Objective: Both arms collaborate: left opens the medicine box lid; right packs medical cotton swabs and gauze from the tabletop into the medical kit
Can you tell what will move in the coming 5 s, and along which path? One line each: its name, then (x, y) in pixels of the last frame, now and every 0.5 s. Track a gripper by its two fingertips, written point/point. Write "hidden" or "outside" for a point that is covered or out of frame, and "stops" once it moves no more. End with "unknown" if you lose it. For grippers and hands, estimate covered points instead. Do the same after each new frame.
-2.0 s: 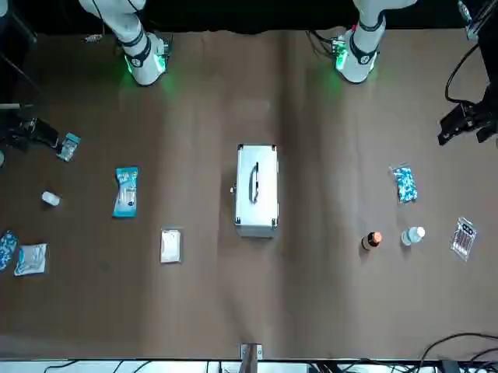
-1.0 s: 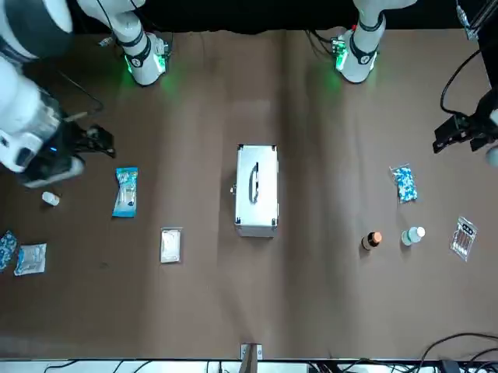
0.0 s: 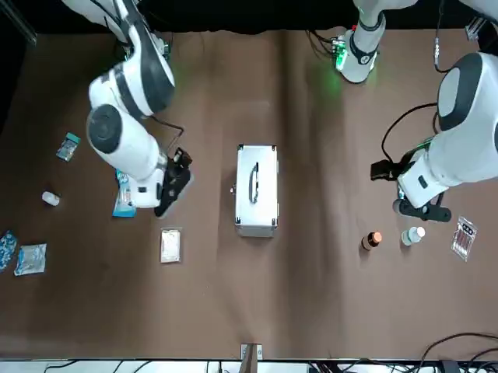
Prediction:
left gripper: (185, 166)/(176, 196) (202, 172)/(196, 203) (216, 177)/(213, 210) (223, 180)/(223, 212) (229, 173)/(230, 204) (233, 173)/(234, 200) (236, 176)/(236, 196) (237, 180)/(236, 194) stops
right gripper: (400, 169)/(403, 194) (356, 167)/(360, 191) (313, 167)/(321, 186) (276, 170)/(292, 179) (251, 176)/(271, 177) (249, 180)/(266, 181) (251, 182)/(262, 182) (253, 183)/(259, 183) (256, 181)/(261, 181) (264, 177)/(270, 177) (282, 173)/(286, 174)

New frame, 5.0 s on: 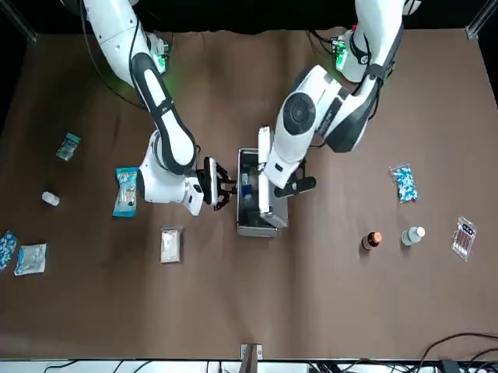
left gripper: (238, 182)/(238, 192) (238, 182)/(238, 192) (238, 181)/(238, 192) (238, 181)/(238, 191) (238, 180)/(237, 191) (233, 175)/(233, 195) (217, 173)/(221, 207) (195, 178)/(198, 215) (166, 192)/(161, 232) (138, 202)/(119, 236) (75, 190)/(62, 218)
right gripper: (282, 173)/(286, 174) (288, 173)/(292, 176) (294, 176)/(297, 179) (299, 179)/(301, 183) (331, 182)/(337, 195) (375, 167)/(382, 186) (420, 141)/(425, 163) (434, 135)/(437, 157) (453, 130)/(456, 152) stops

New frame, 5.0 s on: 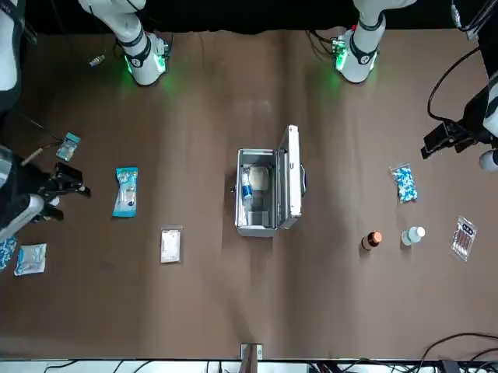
left gripper: (75, 190)/(62, 218) (67, 172)/(59, 194) (60, 158)/(54, 178) (54, 144)/(49, 166) (51, 137)/(46, 159) (49, 135)/(44, 158) (72, 140)/(67, 160) (86, 165)/(71, 175) (114, 183)/(97, 188) (125, 187)/(108, 190) (128, 188)/(115, 190)
right gripper: (457, 131)/(459, 153) (457, 132)/(460, 154) (457, 132)/(459, 155) (456, 133)/(459, 155) (455, 134)/(457, 156) (452, 136)/(454, 158) (449, 140)/(451, 162) (445, 144)/(446, 165) (440, 147)/(441, 167) stops

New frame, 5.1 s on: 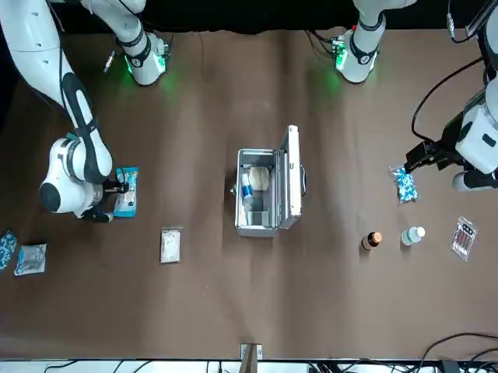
long blue cotton swab packet: (125, 192) (125, 193) (147, 193) (172, 193) (215, 187) (247, 186) (256, 193) stops
left gripper: (128, 188)/(116, 190) (125, 190)/(119, 191) (147, 187)/(141, 190) (171, 185)/(165, 188) (216, 178)/(209, 181) (247, 176)/(238, 179) (247, 183)/(234, 186) (200, 214)/(184, 218) (181, 236)/(161, 239) (182, 243)/(161, 246) (178, 244)/(164, 246)

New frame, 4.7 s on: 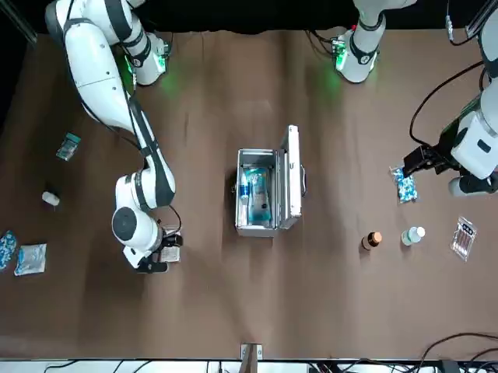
white gauze packet: (170, 246) (170, 246) (189, 236) (209, 227) (235, 206) (253, 195) (256, 197) stops
left gripper: (181, 243)/(162, 246) (175, 245)/(165, 246) (194, 235)/(185, 236) (215, 224)/(205, 226) (241, 202)/(232, 204) (260, 187)/(247, 190) (254, 193)/(237, 196) (212, 201)/(194, 205) (124, 195)/(105, 198) (62, 183)/(42, 188) (51, 163)/(33, 169)

